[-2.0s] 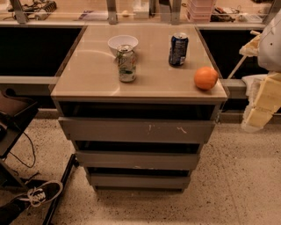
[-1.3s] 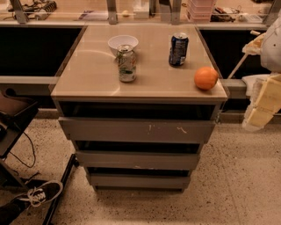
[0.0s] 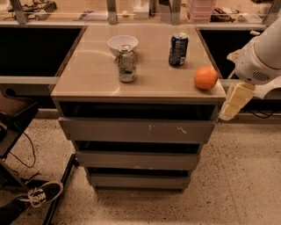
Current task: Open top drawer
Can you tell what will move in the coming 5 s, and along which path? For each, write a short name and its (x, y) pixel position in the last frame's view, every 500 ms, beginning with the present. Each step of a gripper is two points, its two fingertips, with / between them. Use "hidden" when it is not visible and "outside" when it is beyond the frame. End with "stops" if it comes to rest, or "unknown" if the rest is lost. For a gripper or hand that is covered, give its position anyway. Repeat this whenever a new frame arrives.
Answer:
robot gripper with yellow fingers: (228, 57)/(223, 118) (226, 65)/(223, 125) (212, 86)/(211, 146) (179, 108)/(183, 166) (160, 115)/(164, 170) (169, 118)/(170, 171) (179, 122)/(176, 173) (174, 117)/(170, 167) (171, 116)/(166, 166) (168, 116)/(163, 164) (168, 116)/(162, 165)

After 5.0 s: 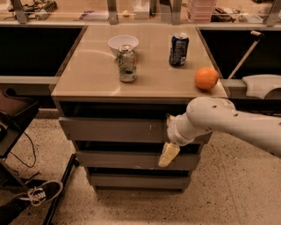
gray top drawer: (137, 125) (137, 125) (137, 126) (137, 127) (137, 129) (137, 132) (137, 135) (137, 136) (137, 138) (136, 139) (136, 141)
robot gripper with yellow fingers: (168, 116)/(162, 165) (167, 116)/(160, 154) (167, 118)/(160, 142) (167, 119)/(161, 139) (165, 124)/(161, 140) (164, 130)/(161, 143) (162, 136)/(161, 145) (163, 138)/(162, 148) (164, 140)/(163, 151) (165, 143)/(164, 154) (166, 147)/(165, 157)

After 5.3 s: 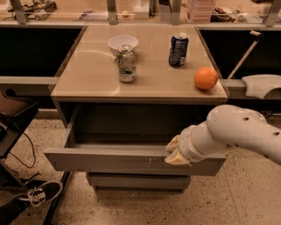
gray top drawer: (136, 142) (136, 143) (135, 145) (134, 148) (134, 149) (135, 152) (135, 154) (134, 155) (134, 156) stops
robot gripper with yellow fingers: (166, 149)/(166, 160) (167, 152)/(167, 163) (168, 156)/(168, 167) (169, 160)/(169, 172) (169, 163)/(170, 175) (171, 168)/(172, 180) (173, 172)/(174, 184) (175, 174)/(176, 186) (178, 177)/(179, 189) (180, 178)/(181, 191) (181, 180)/(183, 192)

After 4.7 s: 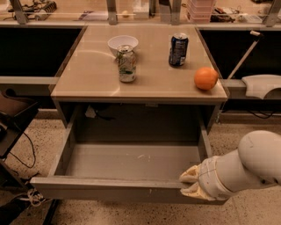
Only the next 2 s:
robot gripper with yellow fingers: (180, 179)/(181, 191) (182, 181)/(183, 193) (183, 181)/(184, 194) (184, 176)/(187, 202) (187, 161)/(196, 223)

